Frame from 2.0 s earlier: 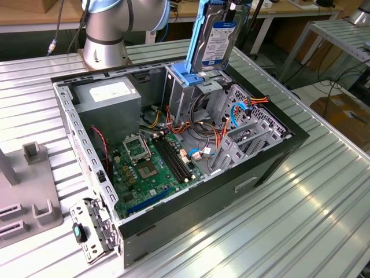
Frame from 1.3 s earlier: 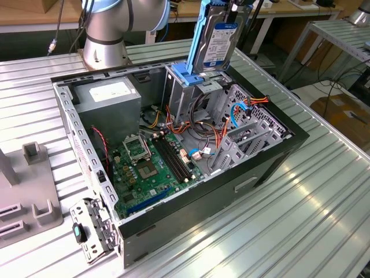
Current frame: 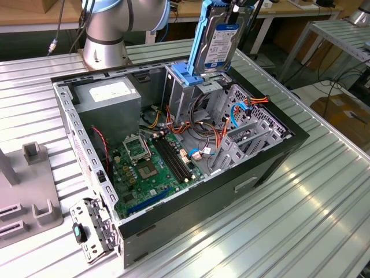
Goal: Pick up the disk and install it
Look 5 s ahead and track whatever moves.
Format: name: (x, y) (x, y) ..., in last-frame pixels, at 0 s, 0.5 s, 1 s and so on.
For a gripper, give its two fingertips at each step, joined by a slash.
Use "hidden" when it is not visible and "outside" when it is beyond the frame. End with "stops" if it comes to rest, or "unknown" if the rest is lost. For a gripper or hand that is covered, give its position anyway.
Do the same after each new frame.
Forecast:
hard disk in blue caddy: (219, 38) (220, 38) (221, 40) (223, 42) (224, 43) (226, 45) (227, 45) (227, 46) (229, 47) (233, 51) (237, 53)
gripper: (223, 16)/(230, 22) (224, 16)/(231, 23) (225, 17)/(233, 24) (228, 19)/(235, 26) (230, 21)/(237, 28) (232, 23)/(240, 29) (233, 23)/(240, 30) (233, 23)/(240, 30) (235, 25)/(242, 31) (240, 28)/(248, 35) (243, 30)/(251, 37)

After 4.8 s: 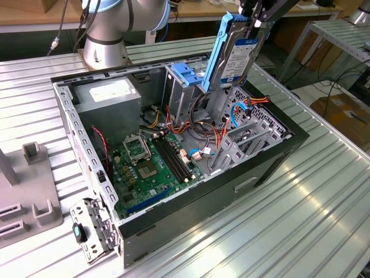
hard disk in blue caddy: (236, 53) (238, 54) (240, 55) (240, 55) (241, 56) (242, 56) (244, 57) (246, 59) (248, 60) stops
gripper: (242, 30)/(250, 37) (244, 31)/(252, 38) (247, 32)/(255, 39) (249, 33)/(257, 40) (249, 33)/(257, 40) (249, 33)/(258, 40) (251, 34)/(259, 41) (253, 35)/(262, 43) (256, 37)/(264, 44) stops

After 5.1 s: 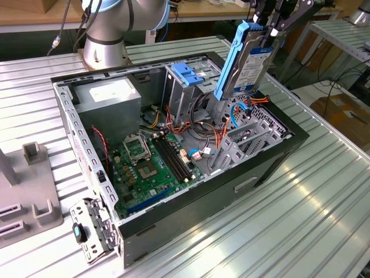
hard disk in blue caddy: (249, 61) (250, 61) (251, 62) (254, 65) (258, 68) (262, 72) (264, 75) (267, 77) (269, 79) (271, 81) (271, 81)
gripper: (257, 38)/(265, 45) (257, 38)/(265, 45) (258, 39)/(267, 47) (262, 42)/(271, 49) (266, 45)/(276, 53) (271, 49)/(280, 57) (275, 52)/(285, 60) (279, 55)/(289, 64) stops

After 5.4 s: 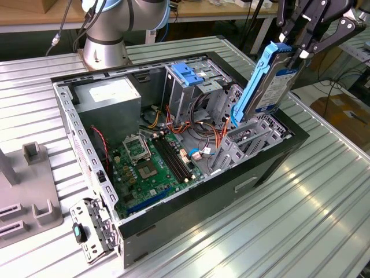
hard disk in blue caddy: (272, 81) (272, 82) (273, 82) (274, 83) (275, 84) (275, 85) (271, 90) (267, 95) (265, 99) stops
gripper: (282, 57)/(292, 66) (284, 59)/(295, 68) (285, 60)/(295, 68) (285, 60)/(296, 68) (285, 60)/(296, 68) (285, 61)/(295, 69) (281, 65)/(291, 74) (277, 72)/(286, 81) (274, 76)/(284, 84) stops

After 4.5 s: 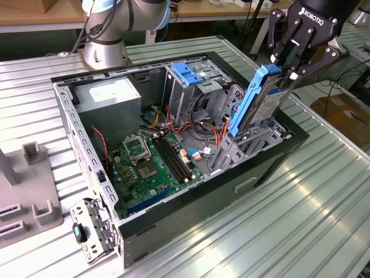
hard disk in blue caddy: (265, 100) (265, 101) (264, 102) (263, 103) (263, 103) (262, 104) (261, 107) (259, 110) (256, 116) (253, 120) (251, 124)
gripper: (274, 76)/(283, 85) (274, 78)/(284, 86) (273, 79)/(283, 88) (272, 80)/(282, 89) (272, 80)/(282, 89) (271, 81)/(281, 90) (270, 84)/(279, 93) (267, 89)/(276, 98) (264, 94)/(273, 102) (261, 99)/(270, 108) (259, 104)/(267, 112)

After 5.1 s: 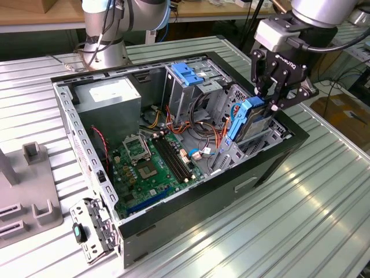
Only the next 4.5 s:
hard disk in blue caddy: (250, 125) (249, 127) (245, 134) (239, 145) stops
gripper: (258, 104)/(266, 113) (256, 108)/(264, 116) (254, 107)/(265, 118) (251, 110)/(262, 121) (248, 114)/(259, 125) stops

